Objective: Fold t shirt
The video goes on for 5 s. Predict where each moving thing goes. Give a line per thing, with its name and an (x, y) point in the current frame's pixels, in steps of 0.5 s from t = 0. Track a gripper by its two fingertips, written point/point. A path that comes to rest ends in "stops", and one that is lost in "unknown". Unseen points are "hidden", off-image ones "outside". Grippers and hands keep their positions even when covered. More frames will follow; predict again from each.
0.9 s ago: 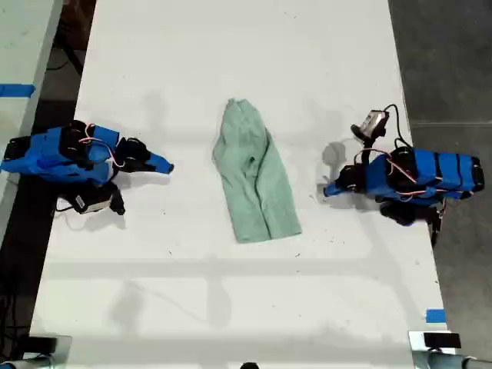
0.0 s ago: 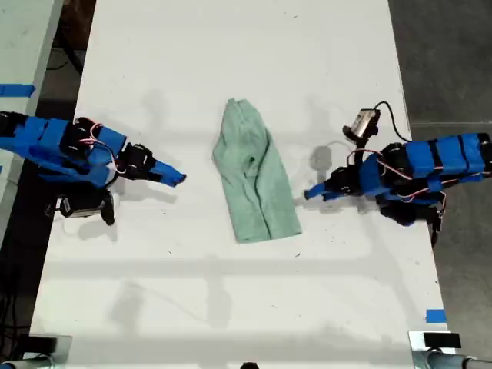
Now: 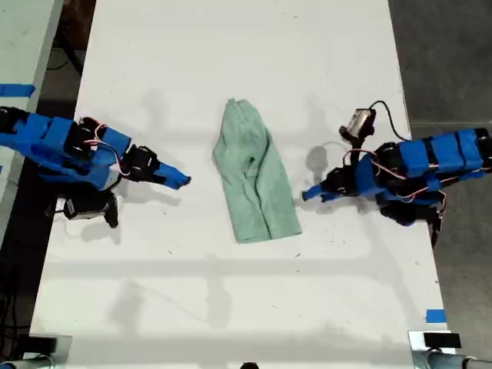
light green garment: (254, 175) (251, 175) (248, 175) (247, 175) (246, 176) (245, 177) (244, 178) (244, 181) (245, 178) (247, 162) (247, 155)
robot's left gripper: (185, 189)/(189, 187) (221, 232)/(229, 233) (234, 245)/(249, 247) (224, 237)/(235, 235) (231, 234)/(231, 234) (232, 234)/(244, 234) (225, 239)/(239, 237) (228, 239)/(241, 238) (232, 240)/(234, 239) (230, 174)/(231, 174) (213, 119)/(221, 116)
robot's right gripper: (318, 199)/(331, 201) (286, 219)/(300, 219) (272, 229)/(274, 229) (272, 229)/(274, 229) (271, 231)/(273, 231) (267, 234)/(268, 234) (267, 234)/(269, 234) (264, 237)/(275, 236) (262, 237)/(264, 237) (258, 172)/(259, 172) (280, 114)/(296, 119)

